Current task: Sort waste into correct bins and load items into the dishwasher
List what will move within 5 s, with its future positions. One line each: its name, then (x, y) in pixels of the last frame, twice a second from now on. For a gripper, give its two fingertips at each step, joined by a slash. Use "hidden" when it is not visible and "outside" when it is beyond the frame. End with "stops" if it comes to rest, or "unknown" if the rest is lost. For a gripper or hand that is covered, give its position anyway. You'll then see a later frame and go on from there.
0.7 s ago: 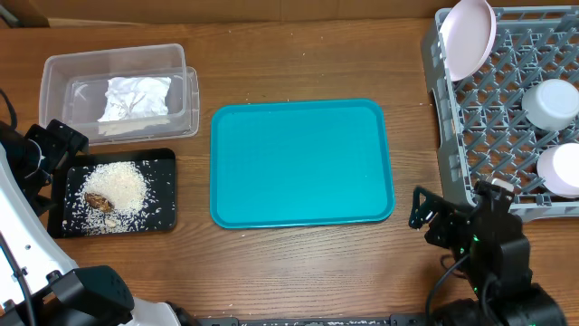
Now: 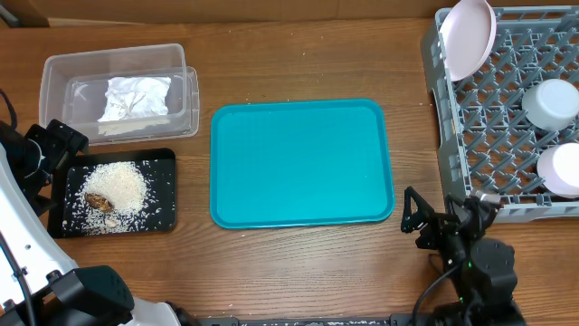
robot's left gripper: (57, 201)/(89, 153) (57, 201)/(89, 153) (57, 201)/(89, 153) (57, 201)/(89, 153) (57, 201)/(89, 153) (57, 201)/(89, 153) (57, 201)/(89, 153) (57, 200)/(88, 152) (57, 200)/(88, 152) (47, 200)/(87, 151) (56, 211)/(103, 167)
robot's right gripper: (409, 190)/(448, 196) (409, 187)/(447, 189) (420, 177)/(461, 176) (414, 182)/(457, 182) stops

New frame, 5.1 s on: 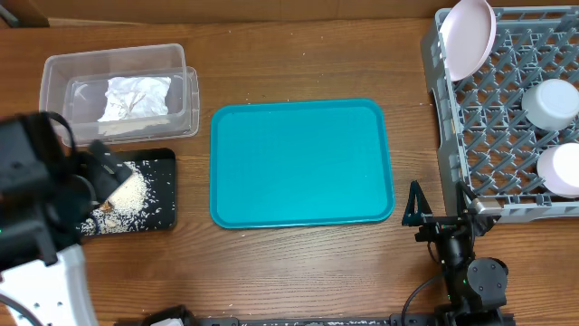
robot's left gripper: (70, 206)/(116, 164) (141, 205)/(187, 186) (147, 202)/(194, 191) (158, 191)/(204, 187) (159, 188)/(204, 186) (157, 183)/(205, 183) (162, 188)/(209, 187) (167, 193)/(212, 192) stops

